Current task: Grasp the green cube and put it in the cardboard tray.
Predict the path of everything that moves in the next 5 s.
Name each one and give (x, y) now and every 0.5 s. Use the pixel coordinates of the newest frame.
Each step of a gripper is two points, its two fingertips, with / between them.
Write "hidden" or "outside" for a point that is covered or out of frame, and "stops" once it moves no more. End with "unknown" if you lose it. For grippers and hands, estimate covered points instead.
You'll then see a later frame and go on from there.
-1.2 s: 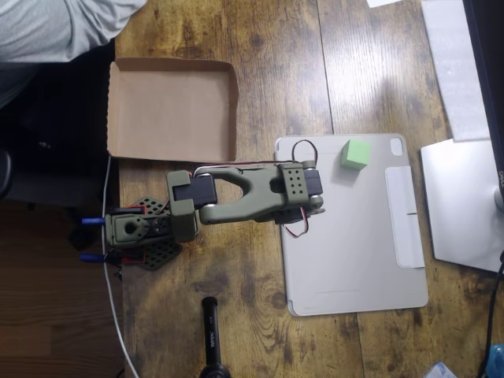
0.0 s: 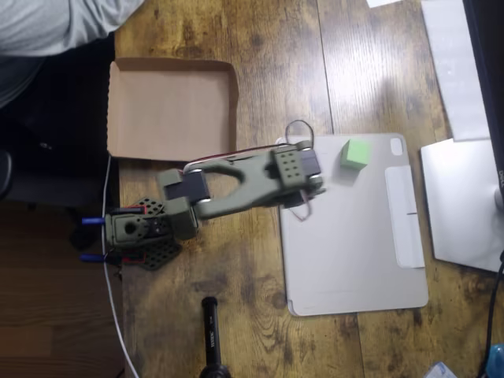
green cube: (356, 154) (356, 154) (356, 154) (356, 154) (356, 154) hidden hidden hidden hidden (347, 147) (319, 131)
gripper: (237, 207)/(237, 207) (317, 197)/(317, 197) (327, 161)/(327, 161) (335, 153)/(348, 151) (329, 165)/(357, 160) (332, 170)/(367, 164) (332, 168)/(367, 163) (331, 164)/(351, 162) (335, 165)/(344, 164) (342, 155)/(351, 153) (318, 138)/(327, 135)

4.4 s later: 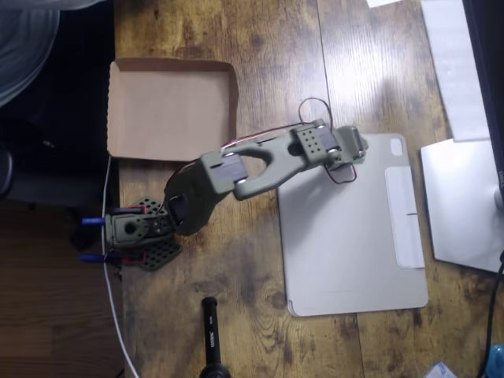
green cube: (353, 150) (324, 134) (293, 124) (259, 119) (224, 115) (213, 117) (218, 122) hidden hidden (209, 127) (209, 127)
gripper: (336, 161)/(345, 159) (325, 143)/(334, 140) (281, 143)/(291, 141) (256, 147)/(265, 144) (204, 119)/(212, 113) (198, 130)/(210, 121) (203, 136)/(217, 126) (205, 138)/(225, 124) (245, 171)/(254, 170) (248, 205)/(256, 204) (244, 212)/(250, 211)

